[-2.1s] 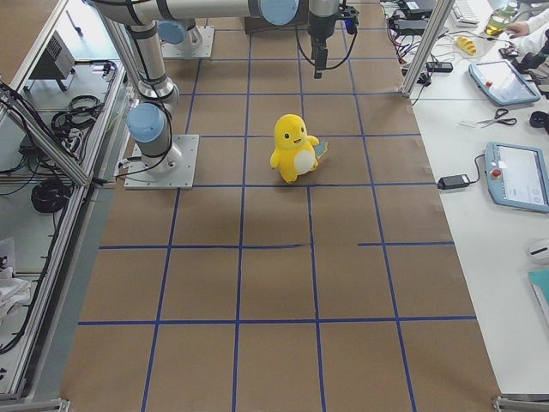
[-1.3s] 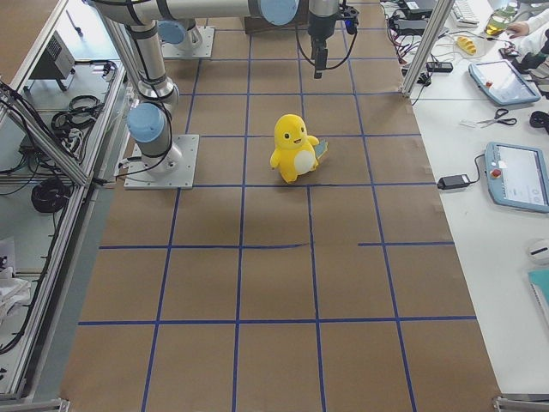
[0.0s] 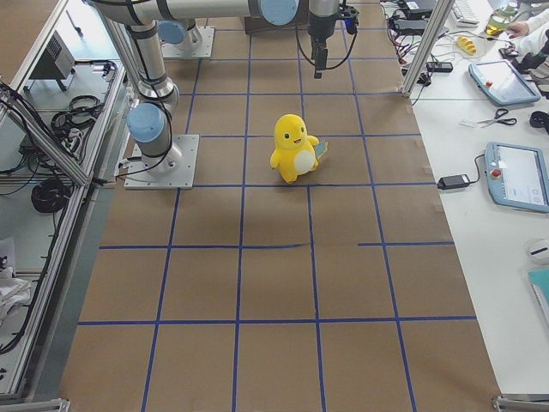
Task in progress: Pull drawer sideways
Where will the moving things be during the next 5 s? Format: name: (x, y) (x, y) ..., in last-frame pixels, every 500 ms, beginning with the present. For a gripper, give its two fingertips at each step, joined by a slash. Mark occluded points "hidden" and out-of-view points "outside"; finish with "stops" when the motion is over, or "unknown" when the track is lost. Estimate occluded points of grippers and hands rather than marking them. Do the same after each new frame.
robot's left gripper: outside outside outside/(275, 11) outside/(272, 10) outside/(279, 5) outside/(279, 5) outside/(276, 4) outside/(276, 1) outside stops

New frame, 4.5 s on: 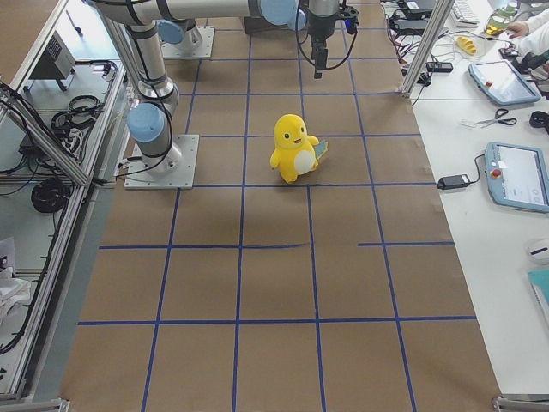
robot's left gripper: outside outside outside outside outside outside/(283, 1) (287, 0)/(285, 5) (289, 4)/(287, 8) (291, 6)/(288, 10) (290, 9)/(289, 9) (294, 1)/(289, 12)

